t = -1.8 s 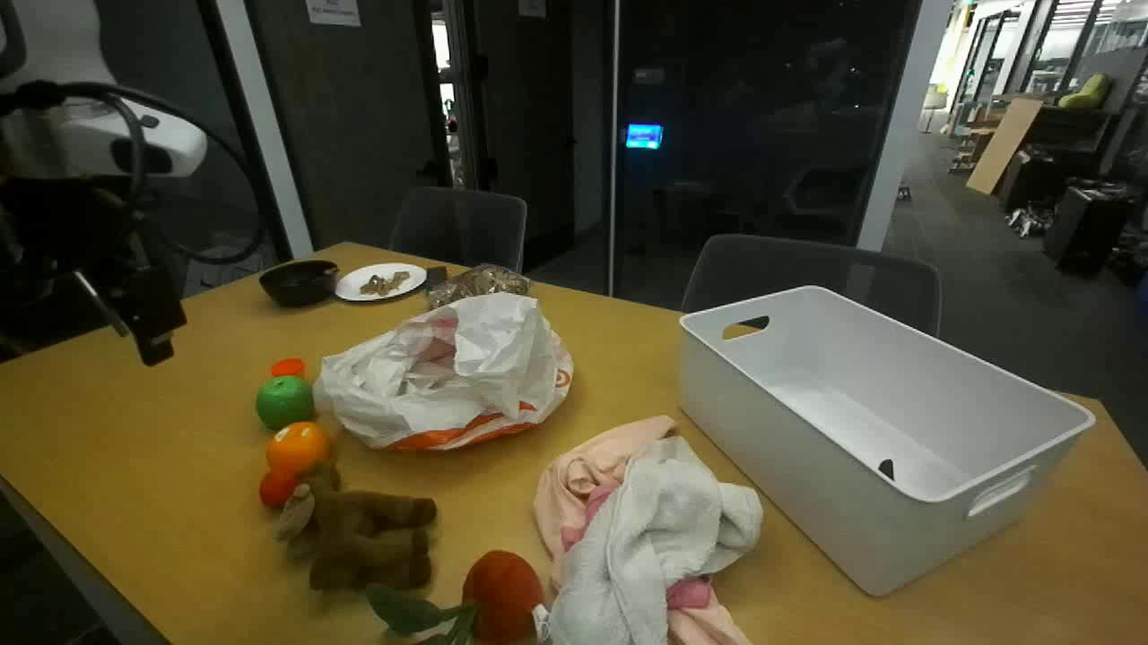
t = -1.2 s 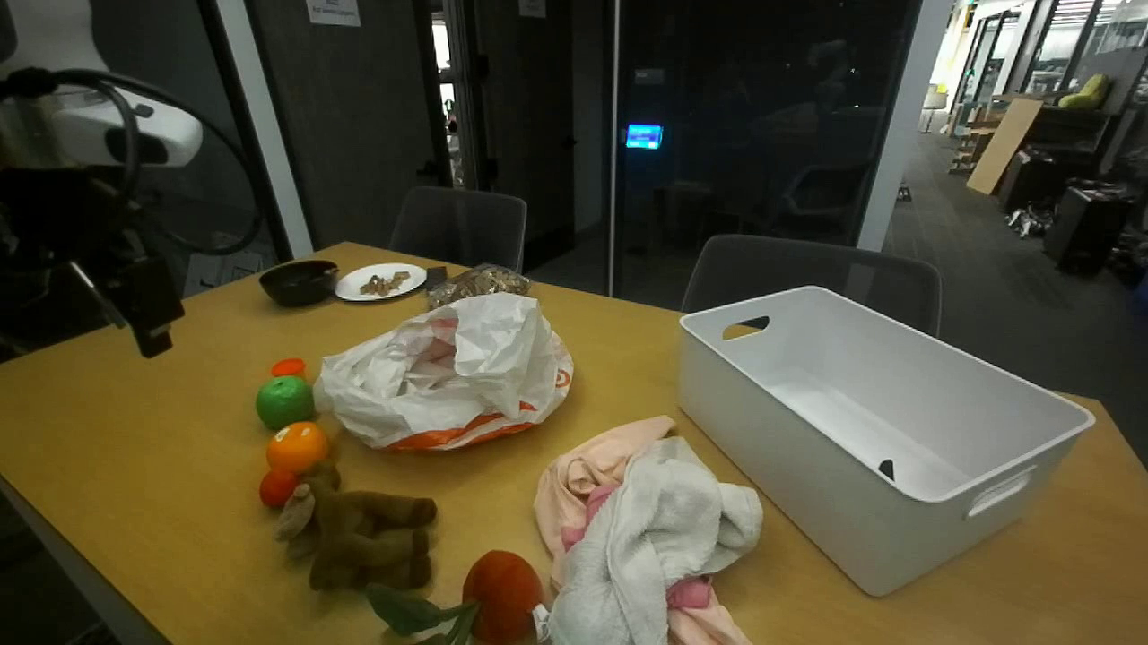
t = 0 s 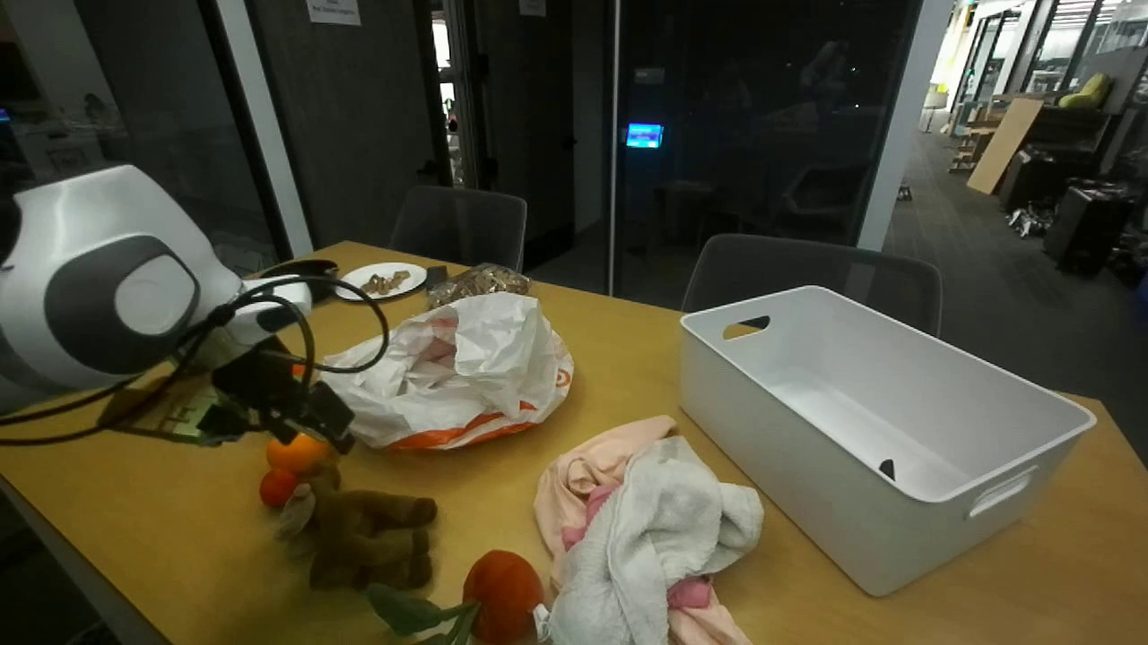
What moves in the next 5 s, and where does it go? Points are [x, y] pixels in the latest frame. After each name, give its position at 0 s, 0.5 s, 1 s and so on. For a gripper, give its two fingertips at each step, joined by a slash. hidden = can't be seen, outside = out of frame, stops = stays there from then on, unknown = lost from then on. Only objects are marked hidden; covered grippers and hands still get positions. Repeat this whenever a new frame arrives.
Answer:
brown plush animal: [359, 530] [359, 530] [359, 531] [360, 534] [364, 534] [379, 486] [378, 384] [323, 328] [324, 334] [372, 355] [392, 365]
gripper: [343, 446]/[289, 439] [378, 502]/[327, 491] [385, 510]/[334, 496] [380, 533]/[337, 513] [361, 531]/[345, 523] [367, 502]/[362, 499] [380, 358]/[374, 357] [309, 314]/[303, 313] [305, 324]/[300, 322] [364, 344]/[359, 342] [407, 358]/[402, 357]

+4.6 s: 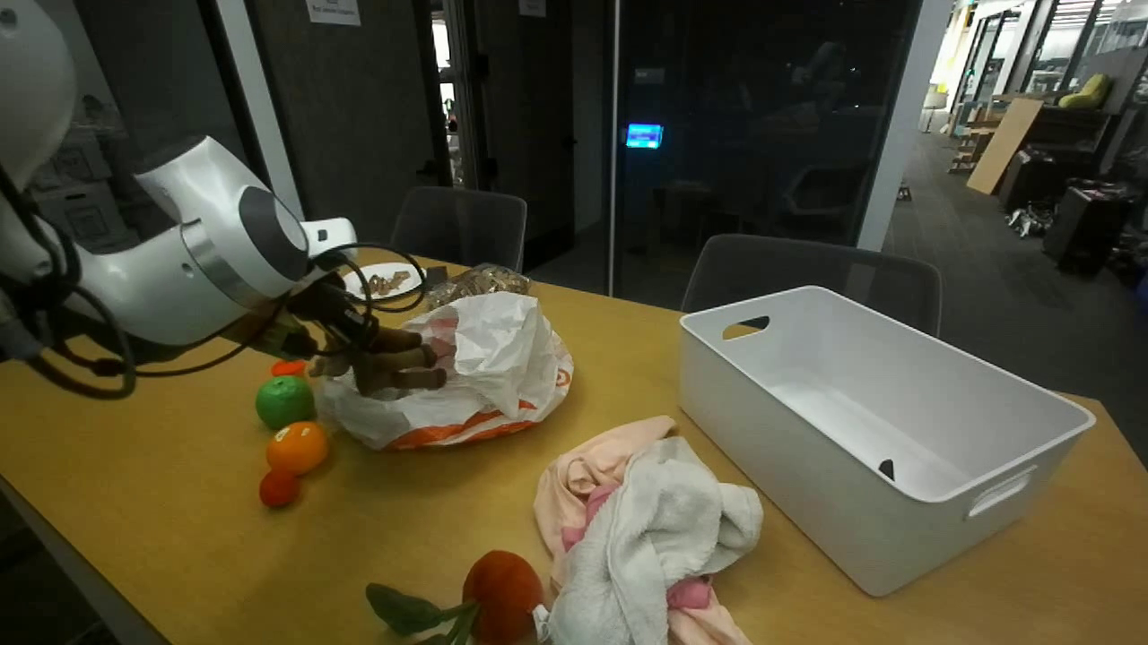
brown plush animal: [382, 360] [394, 366] [406, 372] stops
gripper: [374, 351]/[368, 350] [413, 358]/[408, 357] [427, 383]/[408, 378] [415, 353]/[375, 340] [311, 394]/[262, 380] [271, 336]/[213, 327] [279, 397]/[219, 393] [277, 445]/[216, 440] [292, 446]/[231, 445] [307, 442]/[248, 443] [307, 448]/[260, 448]

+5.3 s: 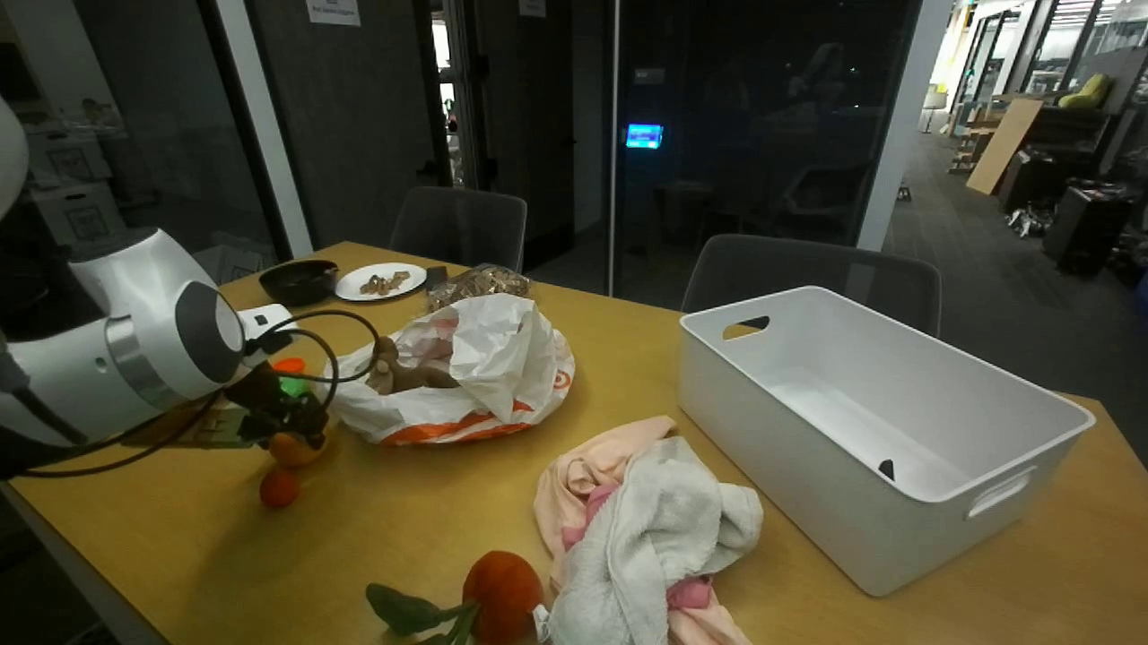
orange: [298, 443] [312, 381] [326, 319] [359, 333] [404, 344] [426, 348] stops
gripper: [314, 444]/[268, 444] [315, 385]/[269, 383] [343, 322]/[299, 324] [371, 336]/[332, 341] [404, 352]/[364, 360] [408, 346]/[369, 351] [360, 346]/[315, 346] [263, 391]/[206, 386] [257, 377]/[197, 379] [259, 387]/[200, 394] [262, 399]/[204, 404]

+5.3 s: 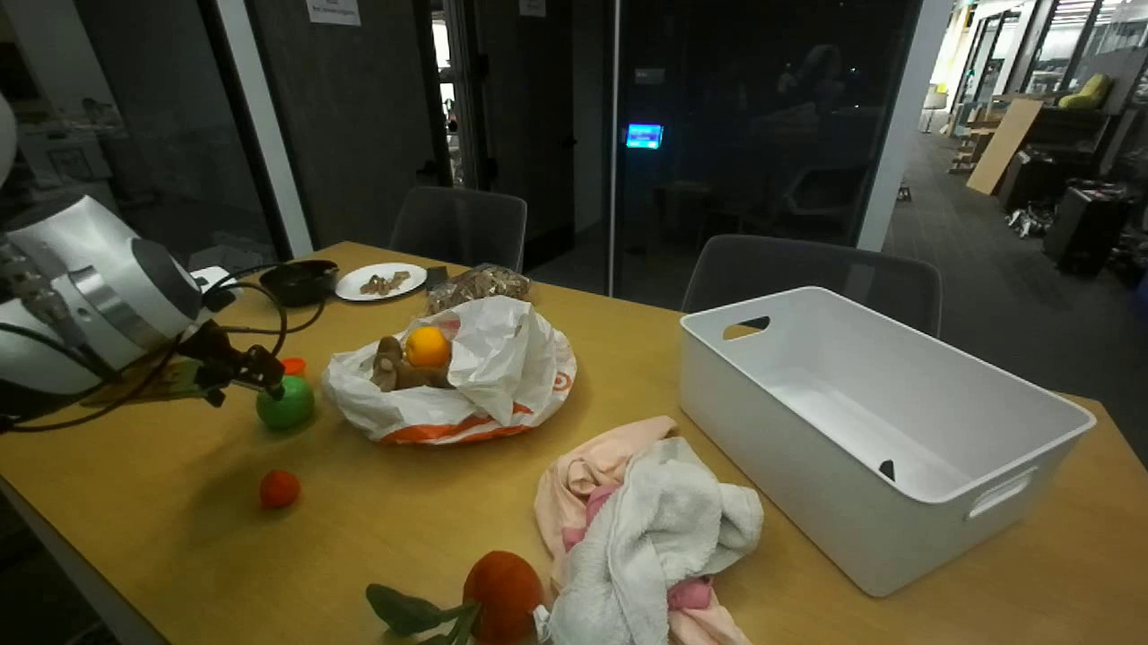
orange: [427, 349] [427, 349] [427, 349] [428, 350] [428, 351] hidden hidden [457, 357] stops
green apple: [285, 403] [283, 402] [280, 385] [337, 366] [394, 346] [441, 350] [454, 360] [445, 369] stops
gripper: [275, 394]/[219, 401] [301, 391]/[251, 398] [299, 377]/[256, 382] [360, 283]/[323, 289] [433, 300]/[406, 312] [450, 339]/[425, 353] [466, 345]/[437, 362] [456, 299]/[428, 318] [409, 297]/[368, 312] [407, 303]/[366, 318] [451, 349]/[409, 361]

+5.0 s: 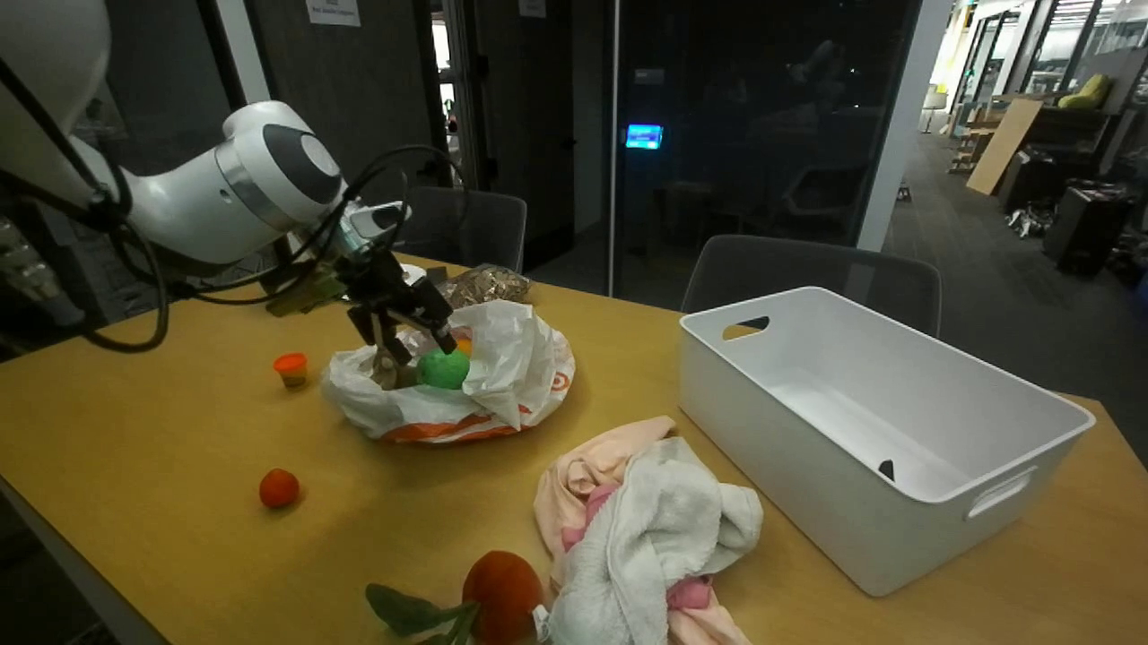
small red fruit: [280, 487] [280, 487] [280, 487] [280, 487] [280, 487] [280, 487] [280, 487] [282, 472] [286, 452] [294, 418] [320, 353]
gripper: [451, 349]/[409, 361] [424, 372]/[366, 370] [411, 378]/[349, 369] [392, 406]/[327, 396] [321, 454]/[243, 441] [281, 448]/[200, 443] [288, 470]/[212, 472] [299, 492]/[229, 495] [290, 495]/[251, 499] [313, 421]/[276, 427] [339, 349]/[306, 357]

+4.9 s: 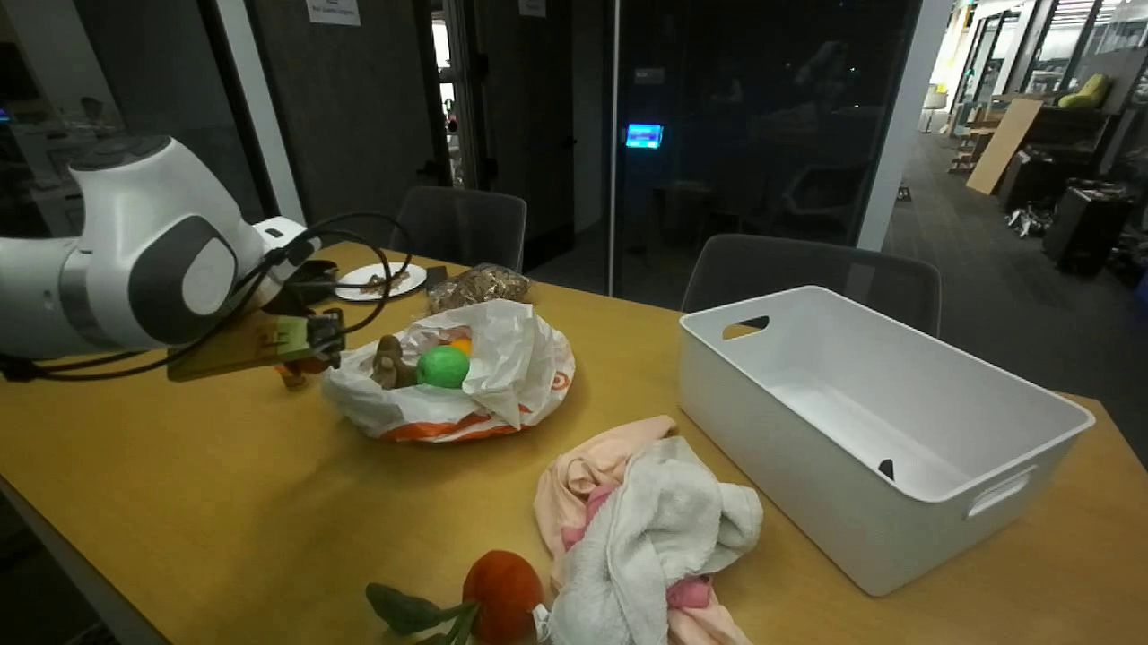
small red fruit: [310, 358] [346, 340] [382, 364] hidden hidden hidden hidden hidden hidden hidden hidden
gripper: [334, 363]/[299, 370] [364, 343]/[334, 352] [407, 362]/[374, 373] [390, 334]/[339, 349] [324, 352]/[263, 359] [258, 364]/[190, 373] [259, 364]/[196, 381] [244, 377]/[181, 395] [240, 383]/[178, 402] [240, 368]/[183, 387] [272, 357]/[222, 375]

